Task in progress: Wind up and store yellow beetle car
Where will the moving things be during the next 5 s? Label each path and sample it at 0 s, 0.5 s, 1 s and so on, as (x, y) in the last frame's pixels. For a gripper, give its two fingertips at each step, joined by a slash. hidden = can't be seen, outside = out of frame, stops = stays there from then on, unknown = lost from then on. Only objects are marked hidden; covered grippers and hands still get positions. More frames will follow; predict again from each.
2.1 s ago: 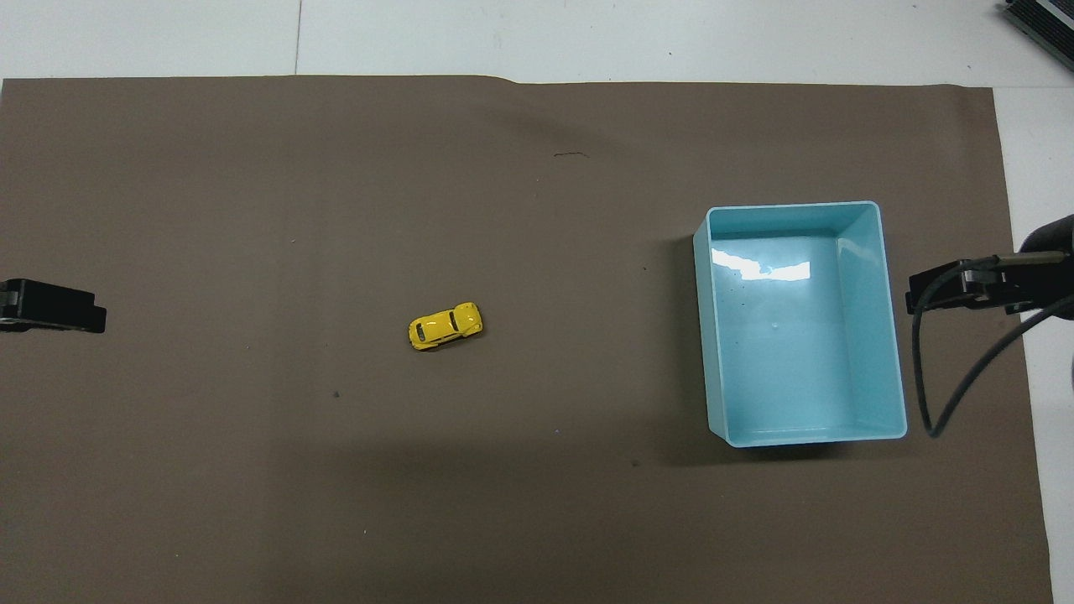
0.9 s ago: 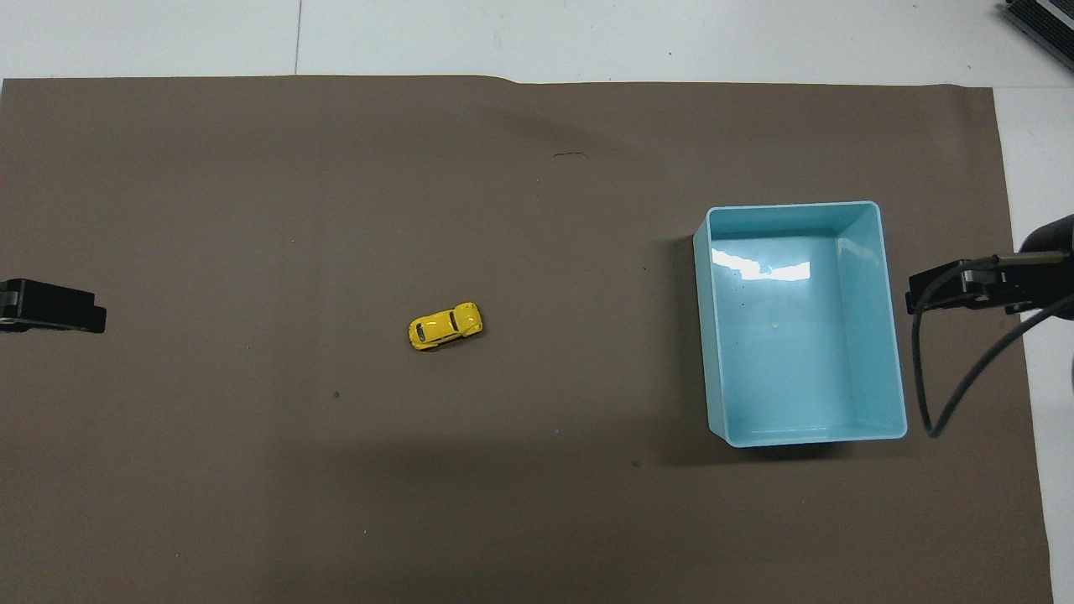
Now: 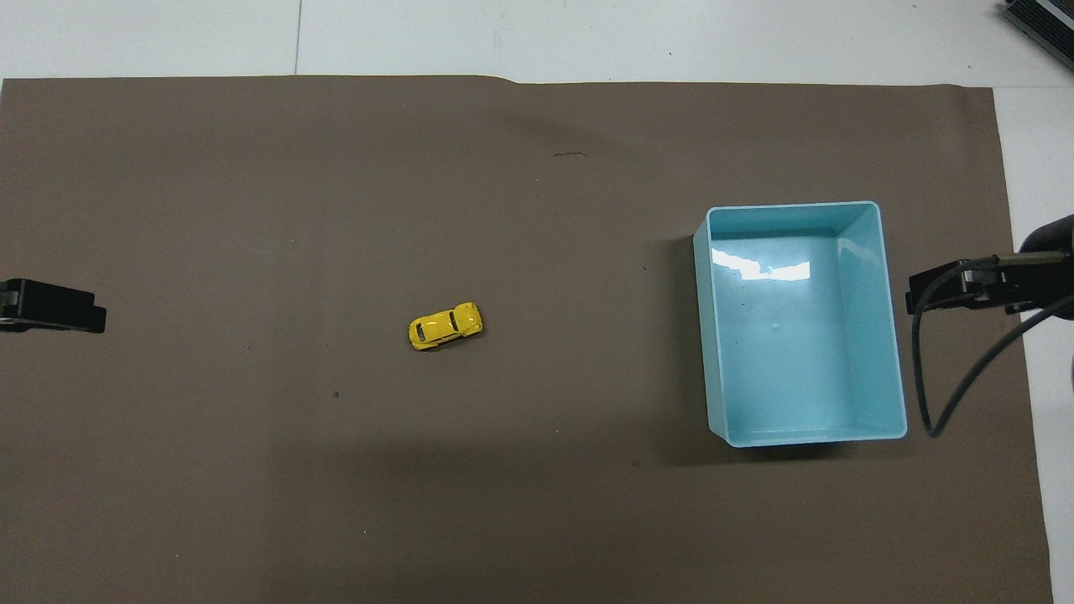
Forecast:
robot's left gripper: (92, 318)/outside (92, 318)/outside (92, 318)/outside (92, 318)/outside (92, 319)/outside (96, 319)/outside (135, 310)/(35, 349) (194, 301)/(113, 358) (220, 283)/(161, 354) (230, 269)/(209, 350) (238, 268)/(238, 346)

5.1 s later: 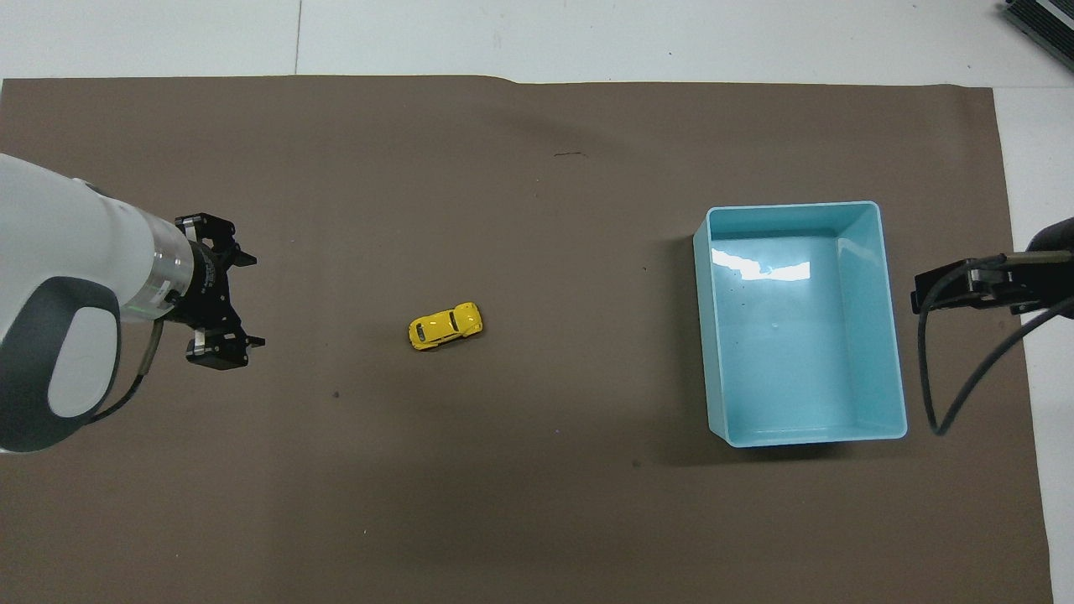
yellow beetle toy car: (445, 325) (445, 325) (445, 325) (445, 325) (445, 326) (444, 330) (413, 337) (374, 342) (371, 342) (475, 318) (580, 293)
robot's left gripper: (246, 262)/(255, 337) (347, 268)/(371, 329) (391, 272)/(425, 322) (426, 294)/(456, 344) (438, 308)/(458, 347) (442, 315)/(451, 341) (411, 321)/(419, 347) (366, 324)/(373, 351) (359, 319)/(368, 353) (356, 276)/(371, 334) (350, 261)/(361, 323)

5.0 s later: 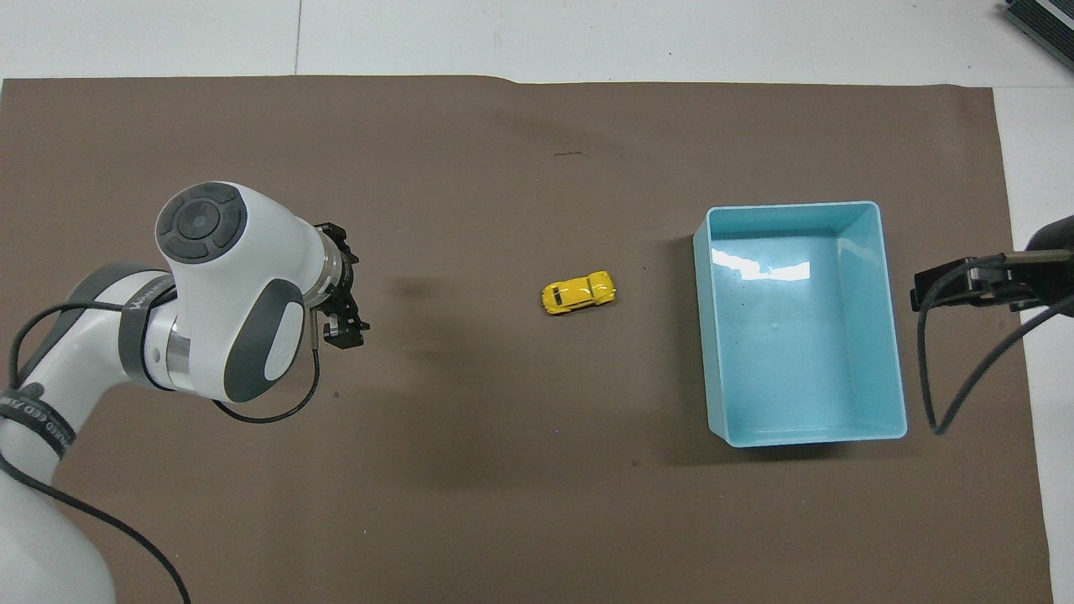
yellow beetle toy car: (579, 294) (653, 272) (653, 272) (653, 272) (653, 272) (653, 272) (653, 272) hidden hidden (665, 243) (764, 229)
robot's left gripper: (350, 262)/(361, 323) (351, 252)/(348, 316) (360, 231)/(341, 295) (369, 223)/(329, 277) (367, 221)/(312, 261) (321, 244)/(252, 263) (269, 274)/(193, 279) (183, 295)/(104, 294) (147, 292)/(59, 291) (112, 320)/(16, 318) (114, 320)/(19, 319)
robot's right gripper: (1012, 299)/(920, 300) (950, 272)/(866, 273) (854, 266)/(781, 235) (786, 268)/(735, 215) (714, 278)/(684, 219) (661, 288)/(650, 229) (655, 296)/(647, 242) (653, 285)/(647, 256) (625, 281)/(615, 250) (680, 246)/(656, 218) (779, 228)/(742, 218)

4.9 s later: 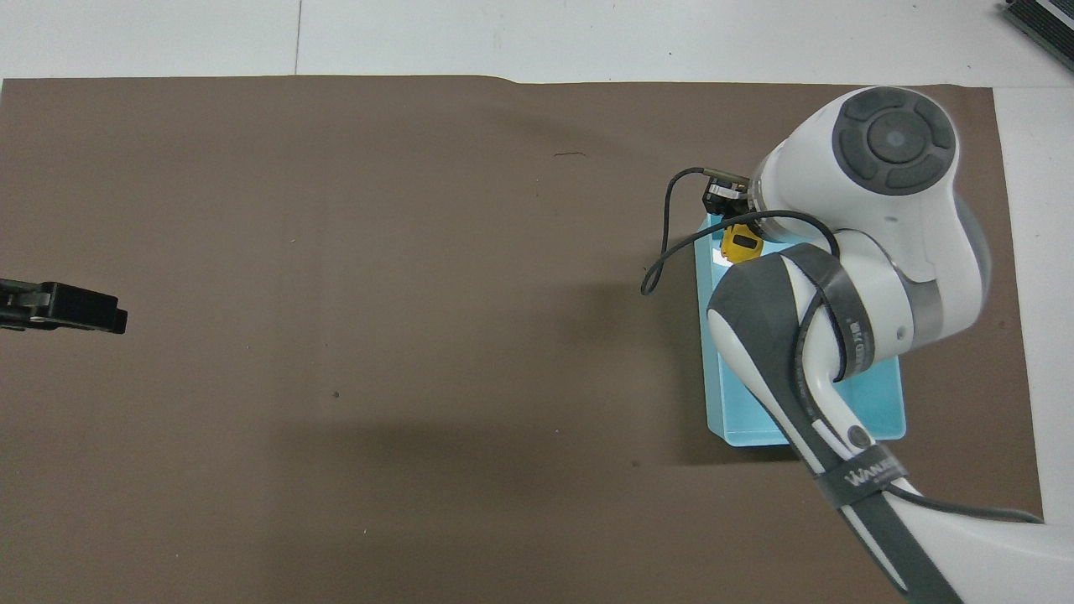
yellow beetle toy car: (754, 232) (786, 254) (798, 292) (786, 330) (782, 350) stops
robot's right gripper: (767, 229)/(730, 216) (815, 237)/(779, 236) (814, 297)/(780, 298) (801, 333)/(770, 334) (798, 351)/(765, 352) (820, 335)/(761, 338) (868, 305)/(806, 302) (926, 274)/(857, 271) (944, 269)/(870, 262) (984, 274)/(900, 264) (1039, 296)/(948, 280)

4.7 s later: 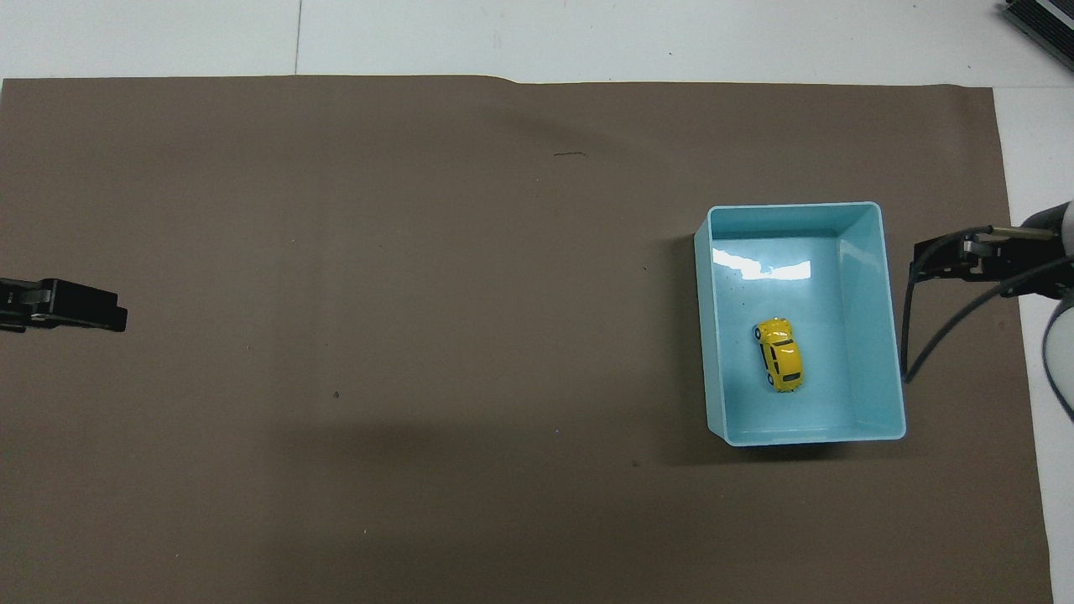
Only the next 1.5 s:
robot's right gripper: (1003, 284)/(917, 272) (1056, 299)/(961, 282) stops

